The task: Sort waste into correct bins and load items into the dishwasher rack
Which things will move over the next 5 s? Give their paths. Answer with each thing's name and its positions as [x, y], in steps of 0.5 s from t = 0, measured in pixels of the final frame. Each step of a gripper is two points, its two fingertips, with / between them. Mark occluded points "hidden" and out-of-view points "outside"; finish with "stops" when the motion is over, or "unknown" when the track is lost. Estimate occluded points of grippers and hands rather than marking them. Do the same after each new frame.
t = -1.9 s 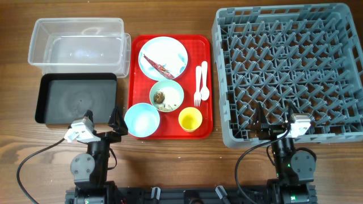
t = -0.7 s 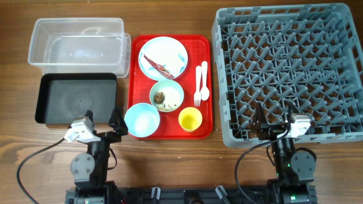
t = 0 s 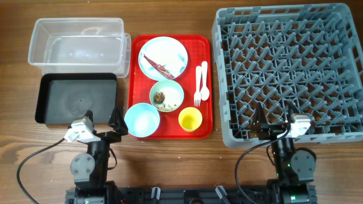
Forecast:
robot's left gripper: [91, 111]/[117, 106] [91, 111]/[117, 105] [92, 109]/[117, 105] [93, 100]/[120, 98] [102, 68]/[127, 63] [128, 40]/[157, 36] [141, 28]/[170, 25] [151, 54]/[175, 52] [156, 60]/[166, 59] [160, 53]/[160, 53] [91, 32]/[100, 28]
robot's right gripper: [259, 103]/[288, 103] [259, 103]/[288, 103] [262, 100]/[293, 98] [263, 93]/[296, 91] [252, 67]/[284, 60] [251, 45]/[282, 42] [248, 52]/[276, 52] [249, 55]/[278, 55] stops

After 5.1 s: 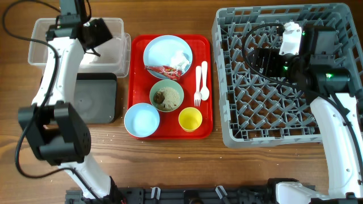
small crumpled white napkin: [179, 61] [179, 61] [179, 61] [179, 61] [179, 61] [179, 61] [179, 60] [172, 54] [152, 44] [100, 34] [102, 37]
red wrapper: [164, 71] [164, 71] [166, 71] [167, 71] [168, 72] [169, 72] [169, 73] hidden hidden [87, 56] [82, 54]
robot's left gripper: [86, 43]/[107, 32] [132, 61]/[151, 55] [155, 71]/[166, 66] [155, 69]/[165, 65] [155, 71]/[164, 67] [160, 65]/[160, 65] [157, 60]/[180, 61] [165, 64]/[173, 65] [141, 33]/[141, 33] [84, 39]/[91, 36] [78, 44]/[99, 34]

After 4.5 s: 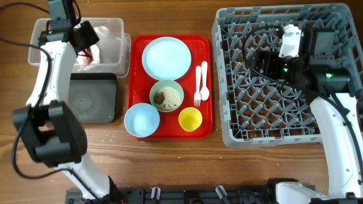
small crumpled white napkin: [100, 34] [102, 37] [104, 40] stops
red wrapper: [87, 56] [82, 54] [78, 53] stops
green bowl: [167, 96] [167, 96] [167, 96] [167, 96] [168, 95] [167, 93] [142, 90] [104, 89] [84, 88] [70, 88] [59, 89]
brown food scrap: [159, 97] [159, 97] [159, 97] [159, 97] hidden hidden hidden [91, 90] [79, 99] [65, 109] [53, 118]
leftover rice: [168, 99] [168, 99] [168, 99] [168, 98] [169, 98] [168, 96] [142, 94] [101, 94] [85, 99] [75, 105] [67, 111]
robot's left gripper: [84, 39]/[91, 36] [78, 44]/[99, 34] [146, 70]/[163, 66] [177, 85]/[192, 87] [183, 90]/[188, 91] [183, 93]/[183, 93] [174, 80]/[174, 80] [110, 78]/[110, 78] [83, 86]/[83, 86] [57, 88]/[57, 88] [51, 86]/[51, 86]

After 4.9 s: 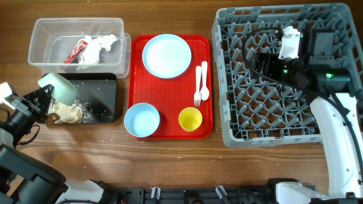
green bowl: [58, 88] [59, 90] [60, 91] [79, 79] [131, 75] [161, 83] [164, 87] [167, 91] stops
yellow cup: [190, 119] [190, 119] [190, 119] [190, 119] [190, 119] [190, 119] [190, 119] [190, 119] [191, 106] [189, 60] [190, 61]
robot's left gripper: [52, 86]/[52, 86] [50, 85]/[50, 85] [49, 85]/[49, 85] [62, 80]/[62, 80] [151, 55]/[151, 55] [173, 89]/[173, 89] [170, 87]/[186, 91] [177, 116]/[188, 118] [181, 109]/[181, 109] [180, 63]/[180, 63] [182, 64]/[182, 64]
robot's right gripper: [248, 62]/[276, 63] [248, 64]/[276, 65] [248, 64]/[276, 65] [248, 63]/[276, 64] [248, 63]/[276, 64] [248, 62]/[276, 64] [248, 62]/[276, 63] [248, 62]/[276, 63] [242, 63]/[267, 64] [208, 61]/[213, 51] [192, 68]/[192, 57]

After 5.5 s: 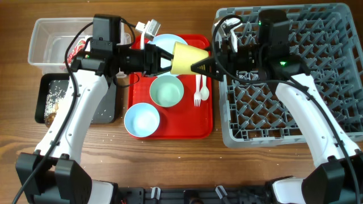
green bowl: [167, 91] [167, 91] [167, 91] [167, 91] [167, 91] [167, 90] [174, 84] [207, 55] [240, 25] [250, 19] [244, 28]
yellow cup: [189, 59] [220, 64] [239, 101] [245, 125] [241, 124] stops
robot's left gripper: [181, 64]/[183, 63] [168, 63]/[177, 59] [139, 68]/[153, 62] [137, 68]/[153, 62] [128, 65]/[148, 58] [78, 71]/[105, 60] stops
robot's right gripper: [192, 68]/[192, 59] [219, 65]/[230, 67] [245, 106]/[264, 110] [241, 118]/[262, 123] [227, 62]/[248, 65] [182, 80]/[194, 81] [181, 92]/[182, 92] [246, 29]/[247, 29] outside [259, 15]/[259, 15] [243, 20]/[247, 16]

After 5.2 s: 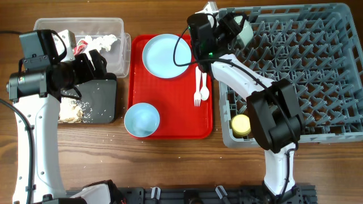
green bowl: [241, 32] [238, 35] [235, 38] [233, 41] [233, 40] stops
light blue bowl: [142, 120] [143, 119] [144, 118] [145, 117] [174, 81] [267, 45] [256, 58] [246, 69] [238, 77] stops
robot's right gripper: [235, 23]/[244, 14] [205, 32]/[219, 19] [157, 78]/[175, 74] [160, 117]/[161, 117] [195, 77]/[195, 77] [280, 55]/[280, 55] [262, 64]/[263, 64] [236, 75]/[244, 70] [199, 69]/[220, 58] [162, 61]/[180, 60] [176, 71]/[182, 73]

